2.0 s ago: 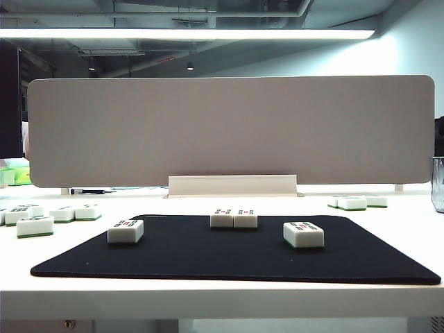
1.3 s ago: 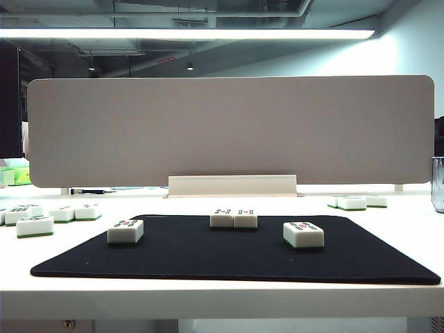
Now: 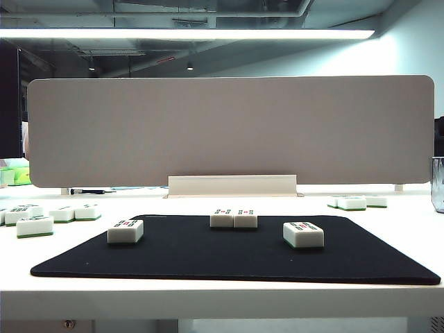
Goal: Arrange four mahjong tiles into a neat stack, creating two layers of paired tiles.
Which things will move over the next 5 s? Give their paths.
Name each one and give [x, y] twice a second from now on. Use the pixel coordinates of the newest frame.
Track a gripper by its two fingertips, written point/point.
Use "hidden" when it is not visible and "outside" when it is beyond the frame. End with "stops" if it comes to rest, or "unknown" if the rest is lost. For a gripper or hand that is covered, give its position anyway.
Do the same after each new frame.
white mahjong tile with green back: [126, 232] [126, 232] [126, 232] [126, 232] [126, 232] [126, 232] [126, 232] [126, 232] [126, 232] [149, 216] [188, 191]
robot's left gripper: outside outside outside outside outside outside [67, 30]/[67, 30] [120, 89]/[120, 89] [127, 166]/[135, 170] [128, 205]/[112, 215] [132, 230]/[117, 243]

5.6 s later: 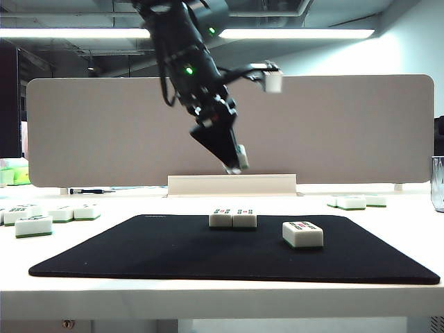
white mahjong tile with green back: [238, 157] [241, 189] [244, 199] [244, 200] [245, 204] stops
white mahjong tile with green back: [303, 235] [303, 235] [303, 235] [303, 235] [303, 235] [303, 235] [303, 235] [304, 236] [277, 207] [231, 180] [217, 201]
robot's left gripper: [234, 156]/[235, 165] [240, 183]/[239, 194] [245, 195]/[244, 208] [245, 196]/[245, 209] [245, 194]/[245, 211] [258, 155]/[267, 165] [291, 208]/[302, 221] [300, 231]/[313, 245] [286, 190]/[293, 197] [218, 165]/[219, 170] [219, 198]/[219, 206]

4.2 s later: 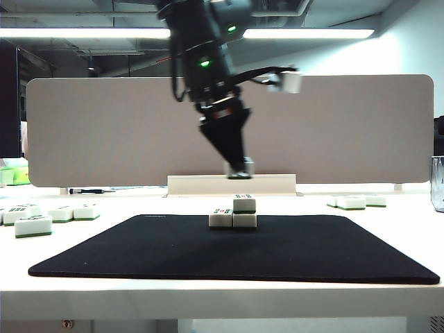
white mahjong tile with green back: [239, 168] [222, 192] [219, 202] stops
robot's left gripper: [241, 163]/[243, 170] [218, 190]/[218, 197] [222, 197]/[222, 205] [222, 195]/[222, 207] [226, 195]/[226, 206] [217, 157]/[223, 166] [197, 85]/[201, 87] outside outside outside outside

